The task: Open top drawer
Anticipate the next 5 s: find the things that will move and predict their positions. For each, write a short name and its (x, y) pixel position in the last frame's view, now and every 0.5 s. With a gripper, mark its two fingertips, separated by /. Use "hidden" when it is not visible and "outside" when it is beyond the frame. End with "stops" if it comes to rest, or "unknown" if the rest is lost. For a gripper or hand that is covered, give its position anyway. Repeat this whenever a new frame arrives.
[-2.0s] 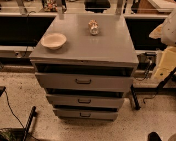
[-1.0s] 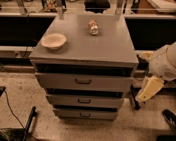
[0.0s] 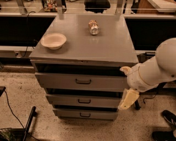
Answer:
grey top drawer: (84, 77) (84, 77) (84, 77) (84, 77) (84, 77) (84, 77) (84, 77) (84, 77) (84, 78) (83, 81) (83, 86)
robot gripper with yellow fingers: (120, 69)/(119, 108) (116, 70)/(115, 108) (112, 68)/(112, 106) (110, 68)/(110, 104) (108, 69)/(109, 104) (107, 71)/(108, 103) (106, 71)/(106, 101) (105, 73)/(105, 97) (105, 75)/(105, 95) (104, 79)/(106, 100) (102, 82)/(107, 107)

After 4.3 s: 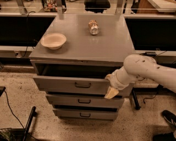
grey top drawer: (84, 80) (83, 85) (83, 86) (83, 87) (83, 87) (83, 87) (83, 87) (82, 87) (82, 88) (82, 90) (81, 94)
robot gripper with yellow fingers: (105, 78)/(105, 98) (103, 81)/(106, 104) (103, 81)/(107, 102) (104, 79)/(107, 96) (105, 77)/(107, 89) (105, 81)/(105, 82) (102, 83)/(103, 84) (101, 87)/(102, 88) (100, 91)/(101, 93) (98, 94)/(99, 96) (96, 100)/(97, 102)

